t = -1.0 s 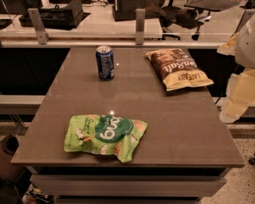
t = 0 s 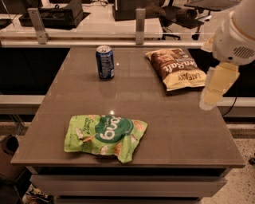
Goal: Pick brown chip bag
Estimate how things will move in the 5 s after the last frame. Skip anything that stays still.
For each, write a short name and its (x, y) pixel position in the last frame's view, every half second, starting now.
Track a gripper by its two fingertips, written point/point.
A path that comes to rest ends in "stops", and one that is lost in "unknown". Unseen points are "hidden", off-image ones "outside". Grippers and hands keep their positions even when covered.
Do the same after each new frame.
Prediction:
brown chip bag: (178, 69) (178, 69) (178, 69) (178, 70) (178, 71) (177, 70) (176, 69) (176, 68) (175, 66) (175, 65) (175, 64)
robot gripper with yellow fingers: (206, 108)/(203, 100) (185, 97)/(186, 88) (171, 88)/(175, 79) (166, 83)/(172, 75) (164, 83)/(171, 75) (161, 85)/(170, 76) (161, 84)/(170, 77) (161, 81)/(169, 76) (163, 76)/(168, 74) (163, 75)/(168, 73) (162, 74)/(167, 72)

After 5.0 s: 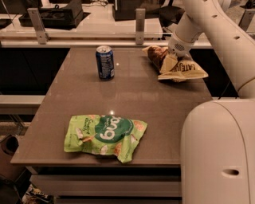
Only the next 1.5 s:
brown chip bag: (175, 64) (172, 60) (171, 54) (168, 44)
robot gripper with yellow fingers: (162, 74)/(167, 72) (163, 67)/(168, 66) (163, 61)/(168, 60) (160, 52)/(165, 51)

